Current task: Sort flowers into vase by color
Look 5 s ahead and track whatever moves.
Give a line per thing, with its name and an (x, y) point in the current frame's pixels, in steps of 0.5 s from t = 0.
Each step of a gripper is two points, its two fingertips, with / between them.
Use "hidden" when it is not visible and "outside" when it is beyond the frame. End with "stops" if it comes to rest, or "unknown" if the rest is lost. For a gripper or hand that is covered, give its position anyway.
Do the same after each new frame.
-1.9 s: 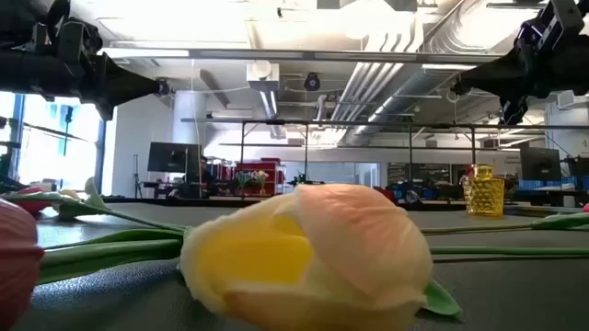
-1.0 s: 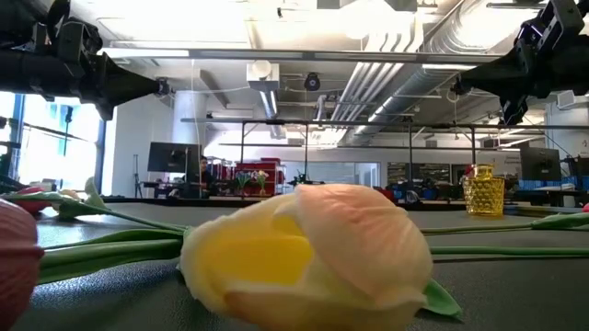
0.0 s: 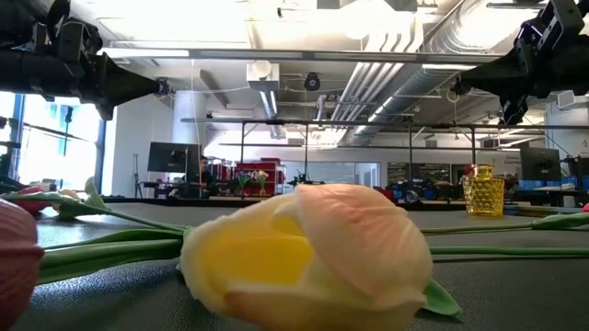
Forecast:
left gripper: (161, 87)/(159, 85) (161, 87)/(159, 85) (160, 80)/(158, 78) (163, 86)/(161, 84) (173, 109)/(171, 107) (184, 132)/(182, 129) (196, 147)/(194, 144) (208, 155)/(206, 152) (211, 159)/(210, 157) (221, 149)/(220, 144) (223, 137)/(224, 127)
right gripper: (458, 77)/(459, 81) (458, 77)/(459, 81) (459, 56)/(460, 60) (456, 72)/(457, 76) (447, 105)/(448, 109) (435, 133)/(437, 139) (424, 139)/(428, 147) (406, 132)/(411, 140) (373, 133)/(381, 140) (348, 137)/(359, 144) (323, 165)/(342, 173)

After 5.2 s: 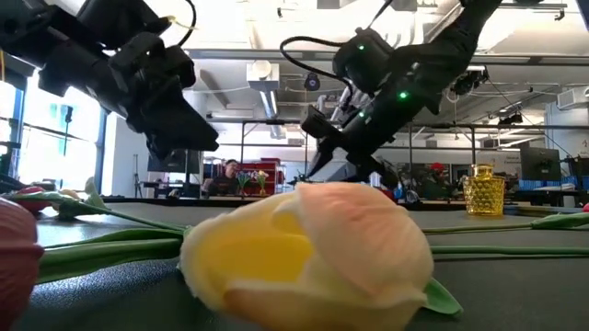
yellow tulip with green stem: hidden hidden hidden hidden hidden hidden (293, 161) (273, 99) (264, 73) (263, 57) (266, 46)
left gripper: (217, 147)/(217, 136) (219, 140)/(219, 128) (222, 146)/(224, 135) (224, 152)/(228, 143) (225, 156)/(230, 147) (221, 159)/(226, 153) (226, 150)/(231, 143) (243, 115)/(247, 104) (254, 74)/(256, 56) (266, 58)/(267, 42) (279, 60)/(279, 51)
right gripper: (306, 178)/(328, 187) (312, 180)/(332, 182) (313, 188)/(333, 190) (314, 196)/(333, 198) (316, 201)/(329, 203) (311, 195)/(317, 197) (288, 150)/(292, 153) (259, 74)/(263, 78) (240, 33)/(243, 37) (253, 15)/(260, 24) (289, 13)/(303, 29)

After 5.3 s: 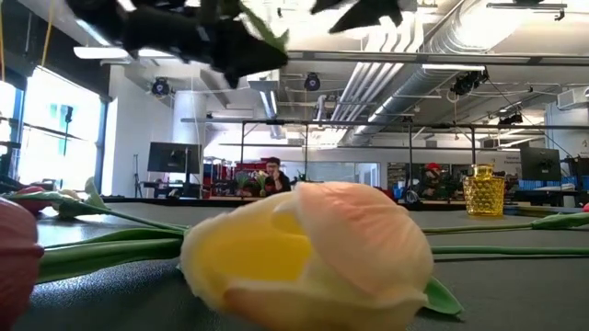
yellow tulip with green stem: (269, 40) (315, 59) (361, 77) (385, 83) (395, 80) (398, 79) (396, 80) (397, 93) (441, 65) (484, 66) (486, 78)
left gripper: (287, 61)/(286, 57) (330, 74)/(330, 70) (374, 87)/(373, 83) (396, 88)/(395, 84) (403, 80)/(403, 77) (406, 79)/(405, 75) (405, 82)/(404, 79) (393, 96)/(394, 85) (380, 105)/(382, 91) (377, 107)/(381, 96) (379, 108)/(383, 97)
right gripper: (310, 12)/(329, 32) (370, 44)/(383, 58) (429, 76)/(437, 84) (432, 94)/(440, 103) (404, 94)/(411, 107) (394, 92)/(399, 104) (393, 93)/(396, 100) (399, 101)/(402, 105) (443, 74)/(446, 76) (483, 70)/(487, 71) (484, 79)/(488, 80)

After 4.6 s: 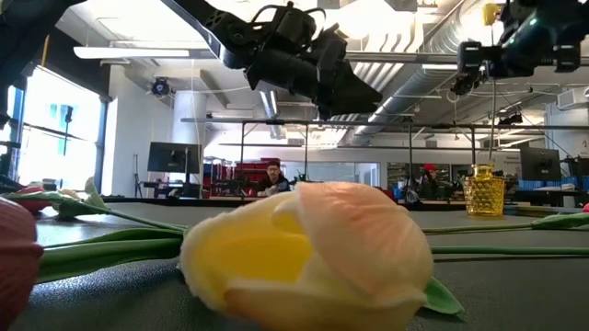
yellow tulip with green stem: (492, 68) (484, 80) (475, 93) (460, 108) (443, 124) stops
left gripper: (377, 108)/(382, 97) (379, 108)/(383, 97) (379, 108)/(384, 97) (371, 119)/(376, 108) (361, 132)/(367, 122) (321, 154)/(328, 148) (227, 156)/(237, 149) (258, 169)/(277, 163) (289, 182)/(318, 177) (298, 160)/(306, 152) (239, 165)/(247, 163)
right gripper: (491, 71)/(494, 72) (482, 81)/(487, 82) (472, 92)/(478, 94) (463, 109)/(471, 112) (453, 127)/(465, 132) (436, 91)/(444, 104) (426, 124)/(434, 135) (421, 119)/(427, 132) (415, 114)/(420, 129) stops

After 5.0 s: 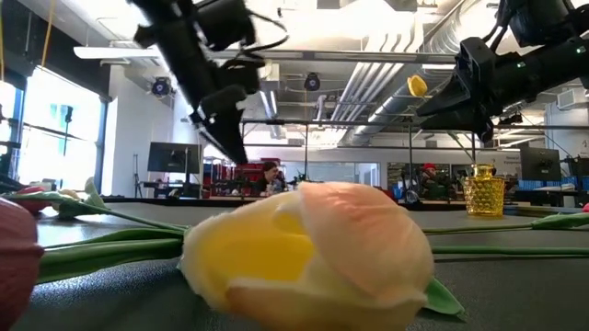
yellow tulip with green stem: (552, 251) (552, 251) (552, 251) (552, 251) (552, 251) (552, 251) (552, 251) (552, 251) (554, 242) (560, 216) (504, 118)
left gripper: (239, 165)/(247, 163) (208, 162)/(223, 157) (182, 136)/(201, 129) (244, 92)/(258, 80) (334, 85)/(341, 68) (309, 131)/(316, 115) (285, 137)/(290, 120) (288, 133)/(294, 116) (297, 126)/(303, 110) (319, 104)/(324, 88) (349, 48)/(349, 31)
right gripper: (415, 112)/(420, 127) (405, 92)/(410, 106) (405, 88)/(411, 104) (422, 106)/(429, 124) (479, 130)/(492, 145) (552, 165)/(571, 173) outside outside outside outside (543, 109)/(552, 109)

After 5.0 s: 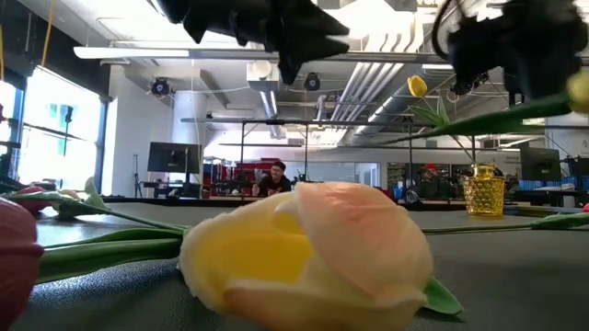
yellow tulip with green stem: (504, 118) (410, 55) (377, 34) (362, 27) (345, 21) (329, 16) (328, 17) (328, 15) (331, 17) (379, 18) (424, 32)
left gripper: (349, 48)/(349, 31) (346, 52)/(349, 41) (340, 62)/(343, 55) (343, 50)/(345, 45) (353, 14)/(354, 13) (349, 0)/(349, 0) (341, 0)/(341, 0) (339, 0)/(339, 0) (342, 0)/(342, 0) (341, 63)/(345, 52) (334, 82)/(338, 70)
right gripper: (543, 109)/(552, 109) (439, 37)/(447, 41) (398, 14)/(405, 19) (394, 7)/(400, 13) outside outside outside outside (350, 0)/(353, 0) (372, 26)/(375, 29) (423, 44)/(426, 47)

